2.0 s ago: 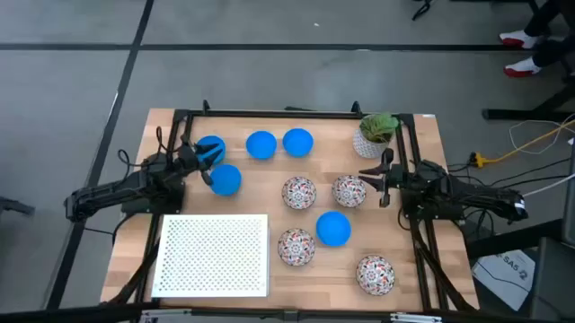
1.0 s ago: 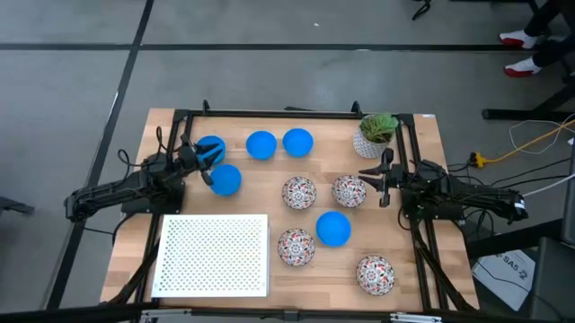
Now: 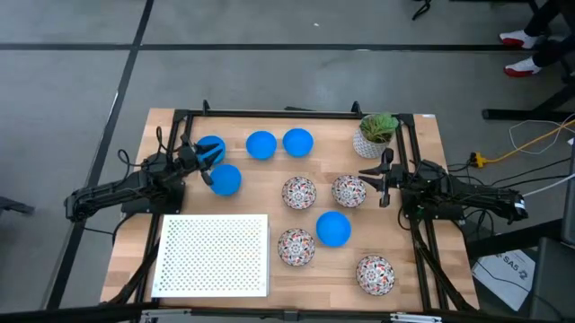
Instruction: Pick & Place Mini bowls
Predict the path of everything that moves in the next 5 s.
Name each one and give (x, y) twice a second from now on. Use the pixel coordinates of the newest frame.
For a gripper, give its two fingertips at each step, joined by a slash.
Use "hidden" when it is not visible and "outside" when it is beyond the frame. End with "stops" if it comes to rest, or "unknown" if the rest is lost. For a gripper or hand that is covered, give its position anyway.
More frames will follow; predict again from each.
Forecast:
robot's right gripper: (358, 178)/(358, 173) (366, 172)/(367, 168) (353, 176)/(353, 171) (327, 189)/(326, 184) (301, 211)/(300, 206) (286, 208)/(285, 204) (270, 170)/(271, 166) (285, 170)/(286, 164) (289, 169)/(292, 157) (293, 163)/(296, 153) (294, 161)/(296, 152)

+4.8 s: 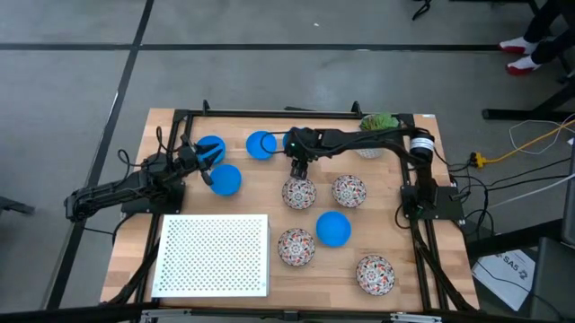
blue mini bowl: (297, 143) (298, 141) (299, 139) (297, 139) (281, 150) (266, 161) (254, 193) (243, 227) (233, 242) (237, 250) (243, 247)
robot's right gripper: (293, 160)/(296, 151) (295, 158)/(296, 155) (297, 156)/(297, 156) (293, 149)/(293, 149) (279, 156)/(279, 156) (267, 175)/(267, 175) (264, 215)/(264, 215) (254, 252)/(254, 251) (243, 262)/(242, 261) (251, 265)/(249, 263) (254, 265)/(252, 263)

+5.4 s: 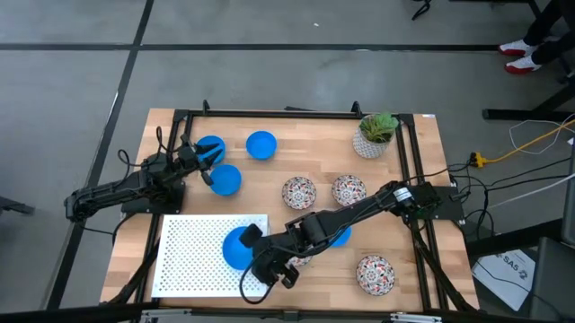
blue mini bowl: (243, 249) (243, 250) (244, 251) (244, 251) (244, 251) (232, 253) (206, 257) (200, 257) stops
robot's right gripper: (253, 268)/(251, 266) (254, 271)/(251, 269) (256, 275)/(248, 265) (256, 271)/(249, 259) (275, 250)/(274, 236) (257, 254)/(257, 241) (221, 262)/(221, 248) (240, 253)/(240, 240) (285, 248)/(287, 235) (303, 231)/(306, 219) (318, 224)/(323, 213)

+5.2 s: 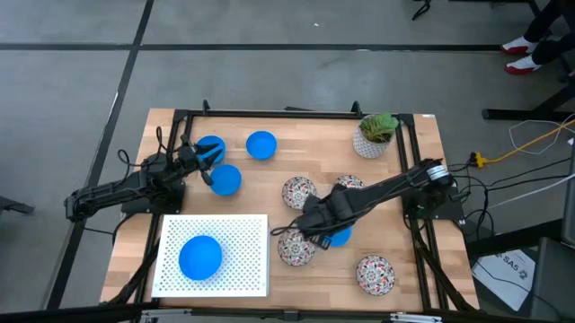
blue mini bowl: (333, 229) (333, 229) (333, 229) (333, 229) (334, 228) (329, 227) (310, 211) (280, 216) (249, 227) (223, 238) (214, 249)
robot's right gripper: (323, 224)/(328, 214) (328, 247)/(332, 237) (327, 249)/(330, 239) (327, 250)/(330, 240) (328, 245)/(328, 244) (323, 243)/(323, 243) (305, 228)/(305, 228) (278, 209)/(278, 209) (258, 226)/(258, 226) (243, 252)/(243, 252) (229, 264)/(229, 264)

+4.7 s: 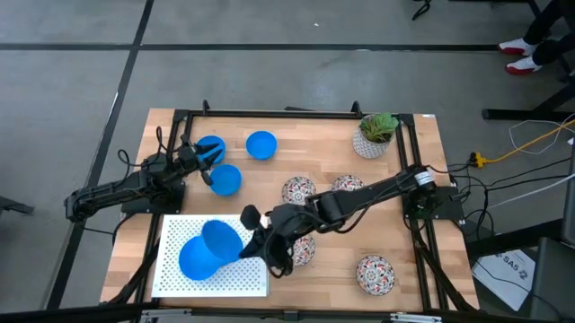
blue mini bowl: (221, 242) (211, 252) (206, 257) stops
robot's right gripper: (239, 256)/(239, 256) (227, 266)/(227, 266) (227, 267)/(224, 265) (227, 256)/(224, 251) (243, 238)/(240, 230) (260, 221)/(256, 208) (263, 200)/(260, 189) (265, 171)/(263, 160) (267, 156)/(266, 147) (268, 158)/(266, 149) (270, 161)/(268, 152)

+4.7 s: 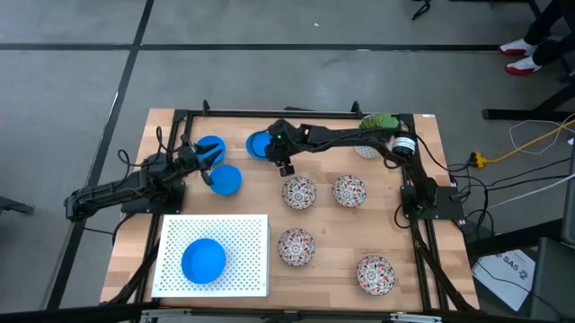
blue mini bowl: (261, 145) (265, 144) (270, 143) (273, 136) (271, 147) (263, 170) (256, 193) (244, 209) (229, 219) (215, 235) (208, 251)
robot's right gripper: (269, 158)/(267, 149) (270, 160)/(268, 153) (272, 153)/(272, 153) (275, 148)/(275, 148) (266, 173)/(266, 172) (258, 202)/(258, 202) (257, 220)/(257, 220) (255, 221)/(255, 220) (238, 232)/(238, 231) (221, 255)/(221, 254) (222, 271)/(221, 270)

